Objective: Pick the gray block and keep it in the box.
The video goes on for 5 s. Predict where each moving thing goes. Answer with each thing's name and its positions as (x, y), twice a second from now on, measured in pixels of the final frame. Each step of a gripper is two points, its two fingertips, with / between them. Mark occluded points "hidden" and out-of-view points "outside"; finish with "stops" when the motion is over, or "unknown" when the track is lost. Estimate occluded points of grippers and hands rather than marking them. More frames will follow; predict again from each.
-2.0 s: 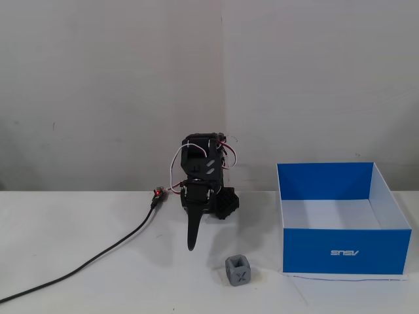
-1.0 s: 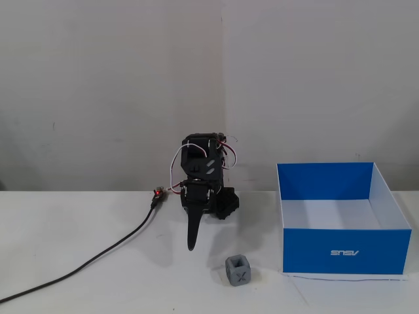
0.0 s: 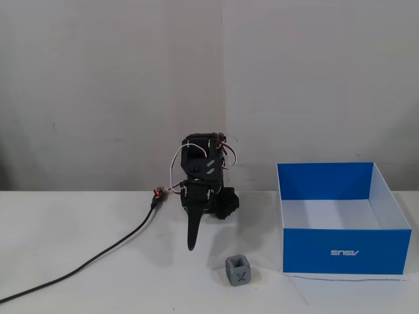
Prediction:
gripper: (195, 253)/(195, 253) (204, 251)/(204, 251) (208, 238)/(208, 238) (216, 228)/(216, 228) (218, 235)/(219, 236) (226, 240)/(231, 251) (228, 249)/(235, 264) (231, 257)/(239, 275) (233, 262)/(241, 280) (234, 264)/(240, 279) (234, 266)/(239, 277)

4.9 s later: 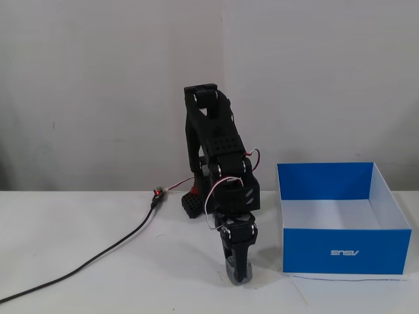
gray block: (239, 270) (240, 264) (276, 229) (311, 194) (332, 178) (340, 203) (342, 221) stops
gripper: (234, 266)/(239, 277) (235, 262)/(240, 272) (253, 232)/(260, 238) (305, 193)/(319, 192) (324, 188)/(339, 185) (326, 184)/(346, 179) (295, 193)/(297, 193) (209, 225)/(209, 225) (189, 237)/(189, 237) (188, 246)/(188, 246) (187, 250)/(187, 250)

